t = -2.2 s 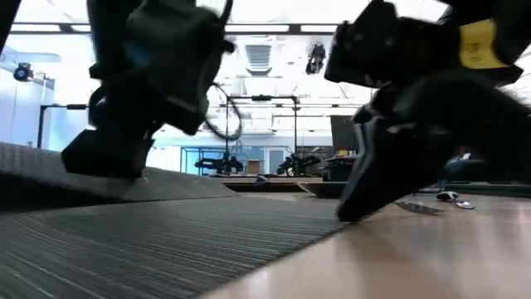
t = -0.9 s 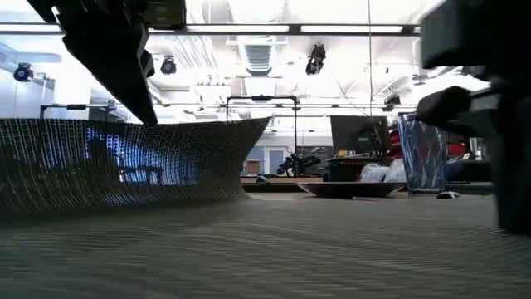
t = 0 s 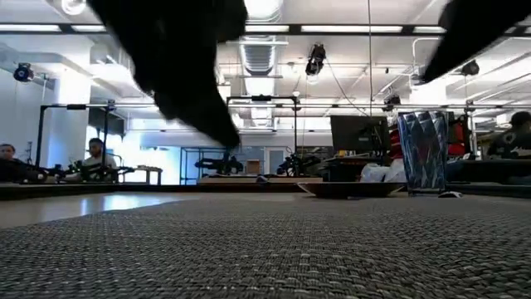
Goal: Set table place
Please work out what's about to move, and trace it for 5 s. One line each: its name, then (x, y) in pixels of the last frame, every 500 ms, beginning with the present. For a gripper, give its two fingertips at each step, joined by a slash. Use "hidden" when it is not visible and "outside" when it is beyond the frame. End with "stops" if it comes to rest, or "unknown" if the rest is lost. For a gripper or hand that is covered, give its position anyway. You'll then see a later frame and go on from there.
left gripper: (231, 149)/(239, 145) (154, 224)/(168, 219) (154, 224)/(168, 219) (154, 224)/(169, 219) (154, 224)/(169, 219) (166, 179)/(174, 175) (139, 221)/(154, 216) (116, 156)/(127, 152) outside outside outside
right gripper: (426, 82)/(421, 79) (395, 172)/(389, 169) (397, 203)/(391, 202) (412, 201)/(406, 200) (439, 199)/(434, 198) (433, 137)/(426, 135) (523, 222)/(501, 217) (485, 190)/(465, 186) (436, 198)/(425, 194) (427, 216)/(407, 213) (427, 219)/(404, 217)

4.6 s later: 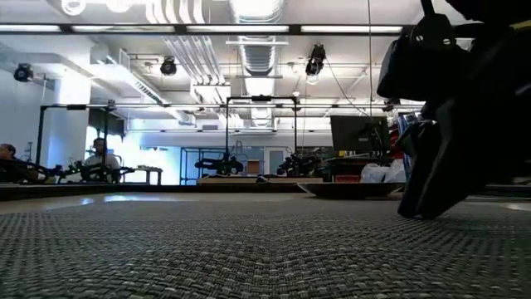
right gripper: (427, 219)/(404, 217) (427, 219)/(404, 217) (426, 219)/(404, 217) (424, 219)/(404, 217) (428, 214)/(406, 214) (424, 186)/(402, 188) (349, 145)/(342, 134) (242, 112)/(242, 80) (10, 103)/(60, 111) (0, 170)/(8, 158) (0, 199)/(17, 184)

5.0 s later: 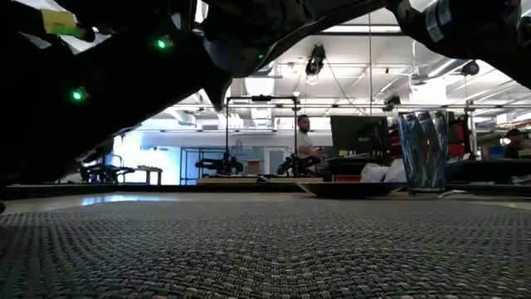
teal cloth napkin: (1, 207) hidden hidden hidden hidden hidden (5, 200) (6, 201) (6, 203) (9, 203) (13, 201)
right gripper: (0, 199)/(17, 184) (0, 167)/(27, 160) (0, 148)/(39, 145) (3, 176)/(57, 164) (15, 188)/(64, 182) (10, 191)/(58, 181) (10, 191)/(55, 180) (9, 173)/(53, 169) (9, 154)/(52, 159) (18, 140)/(56, 149) (42, 134)/(67, 140)

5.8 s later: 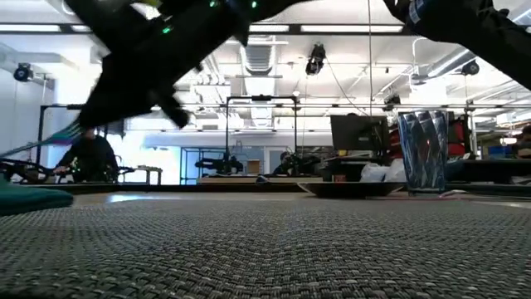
teal cloth napkin: (21, 198) (48, 191) (78, 188) (78, 189) (78, 189) (78, 189) (78, 189) (85, 189) (67, 182) (56, 181) (69, 171)
iridescent metal fork: (43, 141) (114, 154) (155, 157) (173, 158) (176, 182) (176, 191) stops
left gripper: outside outside outside (5, 152)/(13, 147) (7, 152)/(11, 148) (39, 135)/(47, 131) (55, 168)/(65, 165) (62, 191)/(72, 187) (61, 168)/(70, 165) (40, 167)/(50, 163) (66, 141)/(76, 137)
right gripper: (80, 124)/(85, 127) (144, 134)/(149, 137) (181, 136)/(186, 138) (207, 135)/(213, 137) (210, 161)/(219, 165) (204, 138)/(211, 140) (170, 176)/(166, 168) (159, 203)/(151, 194) (160, 207)/(150, 198) (169, 209)/(159, 200) (196, 157)/(190, 152)

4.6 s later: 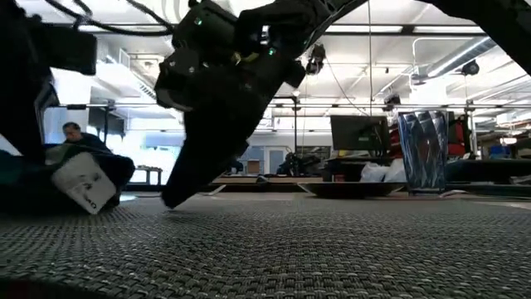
teal cloth napkin: (54, 181) (73, 169) (87, 170) (82, 171) (79, 192) (79, 193) (79, 192) (79, 192) (81, 195) (82, 198) (83, 199)
left gripper: (36, 168)/(46, 164) (73, 135)/(84, 130) (87, 134)/(97, 130) (71, 122)/(85, 117) (50, 132)/(67, 128) (47, 170)/(74, 164) (54, 170)/(74, 164) (60, 164)/(74, 159) (61, 135)/(78, 133) (62, 105)/(82, 106) (44, 106)/(68, 111)
right gripper: (171, 209)/(162, 201) (202, 145)/(197, 140) (329, 199)/(318, 197) (337, 218)/(328, 213) (334, 218)/(324, 213) (334, 218)/(323, 213) (329, 217)/(318, 213) stops

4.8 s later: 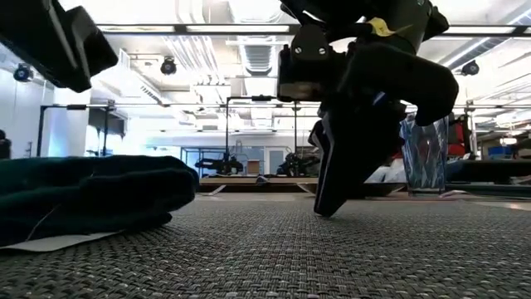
teal cloth napkin: (83, 199) (84, 198) (85, 194) (80, 172) (82, 173) (83, 194) (80, 202) (75, 202) (73, 191) (75, 184) (100, 195)
left gripper: (63, 87)/(85, 91) (26, 145)/(64, 139) (22, 180)/(58, 167) (46, 124)/(60, 117) (32, 98)/(46, 91) outside outside (2, 176)/(17, 173) (16, 143)/(31, 139) (98, 137)/(109, 133) (148, 159)/(158, 155)
right gripper: (327, 218)/(315, 213) (324, 217)/(312, 212) (322, 217)/(309, 212) (322, 218)/(309, 213) (316, 213)/(304, 208) (303, 201)/(293, 196) (301, 203)/(291, 198) (308, 214)/(295, 208) (311, 219)/(296, 213) stops

